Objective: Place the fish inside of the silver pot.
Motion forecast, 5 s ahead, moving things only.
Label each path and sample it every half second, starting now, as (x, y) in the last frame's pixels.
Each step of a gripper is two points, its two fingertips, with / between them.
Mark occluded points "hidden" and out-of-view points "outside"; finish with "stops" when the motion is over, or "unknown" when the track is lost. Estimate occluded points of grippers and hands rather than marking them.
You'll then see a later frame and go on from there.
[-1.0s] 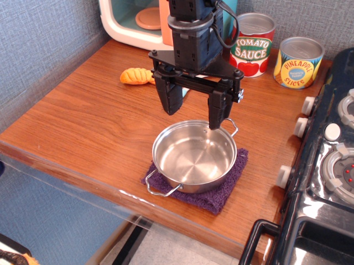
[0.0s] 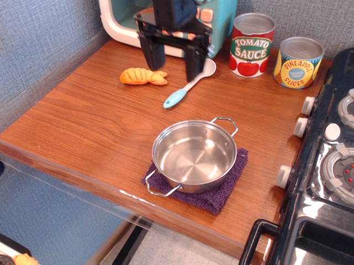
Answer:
orange plush fish: (143, 77) (143, 77) (143, 77) (147, 79) (155, 82) (153, 72) (152, 62) (185, 98) (201, 121) (200, 143) (200, 165)
white spoon with blue handle: (191, 83) (191, 83) (191, 83) (191, 83) (191, 83) (195, 85) (199, 87) stops
black robot gripper: (157, 69)/(192, 80) (140, 58)/(167, 69) (129, 62)/(148, 72) (134, 73)/(147, 84) (148, 81)/(159, 90) (145, 72)/(161, 80) (142, 63)/(163, 70) (175, 99)/(199, 106) (189, 122)/(215, 130) (178, 118)/(214, 129) (168, 115)/(213, 129)

